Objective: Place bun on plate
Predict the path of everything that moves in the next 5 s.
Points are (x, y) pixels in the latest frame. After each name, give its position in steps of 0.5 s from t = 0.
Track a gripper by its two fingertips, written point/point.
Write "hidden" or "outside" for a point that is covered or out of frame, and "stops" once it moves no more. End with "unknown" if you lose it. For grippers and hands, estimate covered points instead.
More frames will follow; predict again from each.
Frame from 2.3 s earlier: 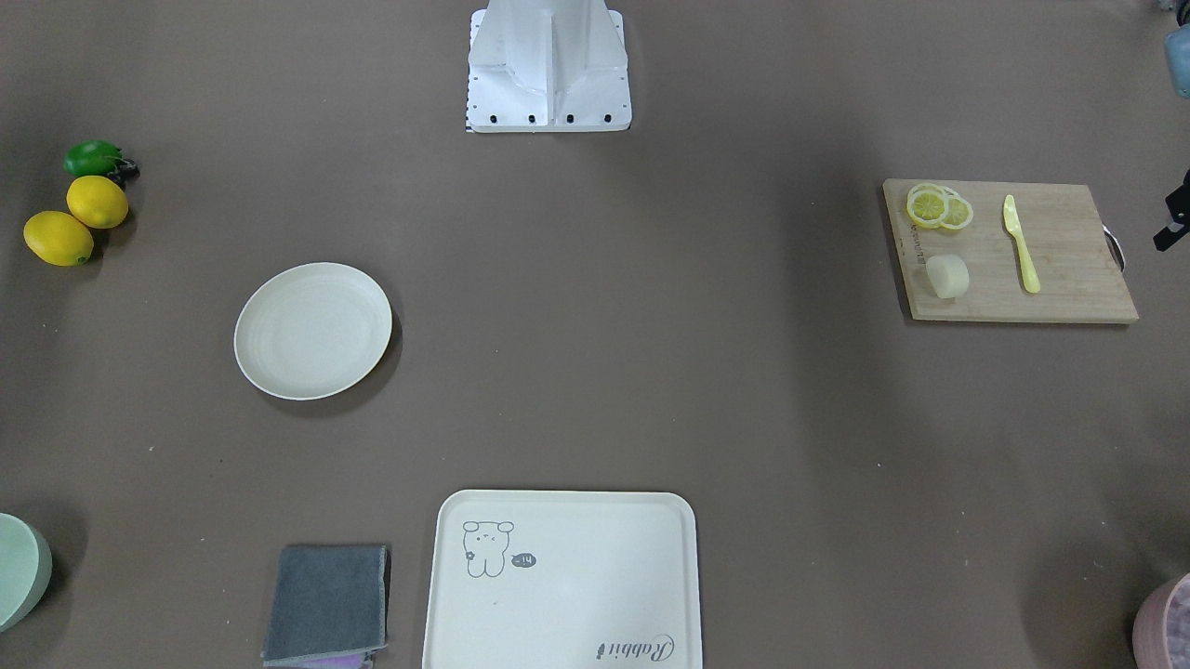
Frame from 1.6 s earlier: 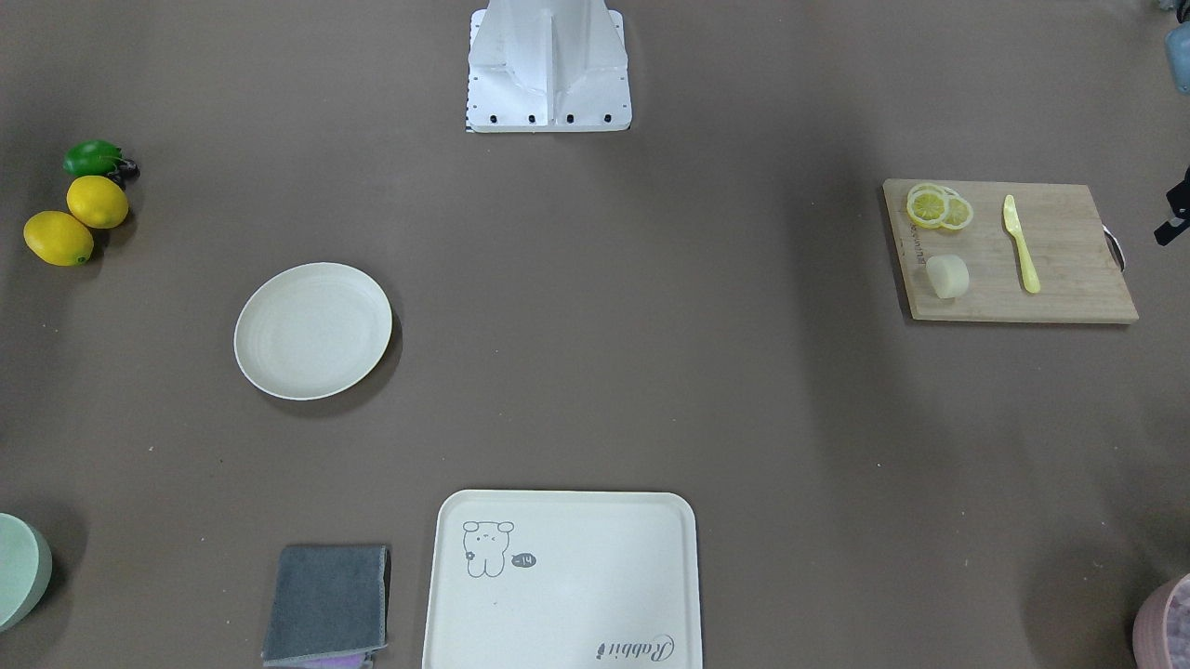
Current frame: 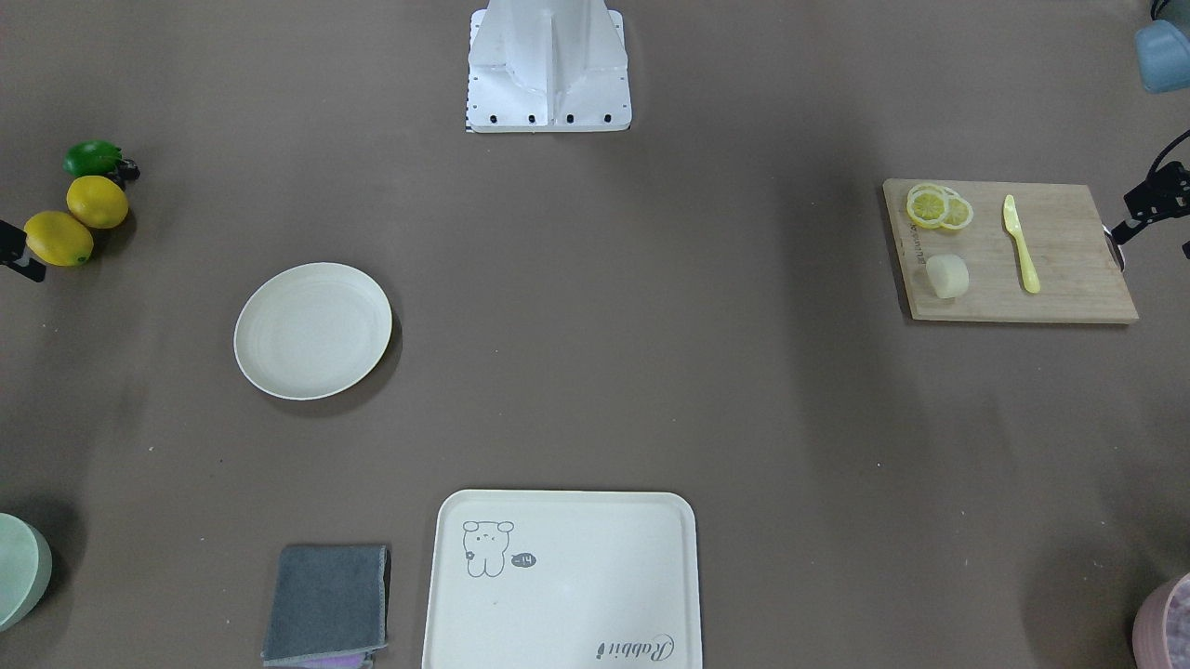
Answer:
round cream plate: (312, 331) (312, 331) (312, 331) (321, 328) (372, 315) (423, 302) (473, 290) (510, 292) (534, 294) stops
pale white bun: (946, 275) (946, 275) (946, 275) (946, 275) (946, 275) (946, 275) (946, 275) (946, 275) (940, 274) (924, 273) (908, 271)
robot's left gripper: (1185, 254)/(1118, 240) (1183, 256)/(1117, 241) (1182, 256)/(1116, 241) (1182, 258)/(1116, 243) (1182, 261)/(1115, 246) (1163, 270)/(1099, 264) (1073, 272)/(1012, 276) (1000, 278)/(944, 285) (970, 277)/(921, 283) (957, 270)/(920, 273) (939, 264)/(928, 265)
robot's right gripper: (55, 272)/outside (198, 298)/(143, 308) (261, 316)/(215, 324) (263, 325)/(235, 330) (258, 327)/(252, 328) (296, 314)/(293, 315) (414, 284)/(411, 284) (460, 276)/(458, 277) (474, 285)/(472, 285) (483, 286)/(471, 286) (496, 289)/(449, 288)

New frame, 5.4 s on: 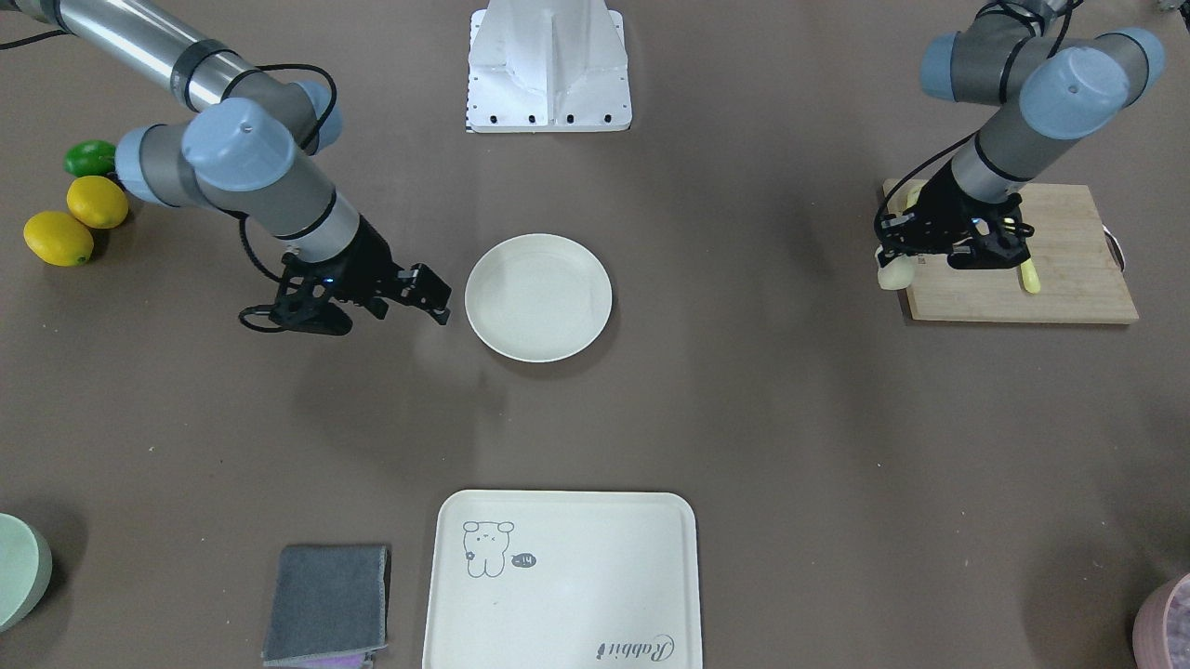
pale white bun: (896, 269) (827, 278) (722, 282) (612, 286) (535, 288) (526, 288) stops
robot's left gripper: (887, 261)/(880, 261) (746, 261)/(740, 262) (617, 263)/(611, 264) (553, 272)/(547, 273) (540, 280)/(529, 281) (558, 269)/(506, 277) (628, 261)/(566, 265) (840, 274)/(769, 270) (1106, 246)/(1030, 237) outside/(1147, 205) outside/(1155, 204)
robot's right gripper: (446, 316)/(390, 311) (280, 338)/(215, 339) (97, 324)/(24, 334) (39, 303)/outside (37, 301)/outside (38, 302)/outside (29, 304)/outside (3, 306)/outside outside outside outside

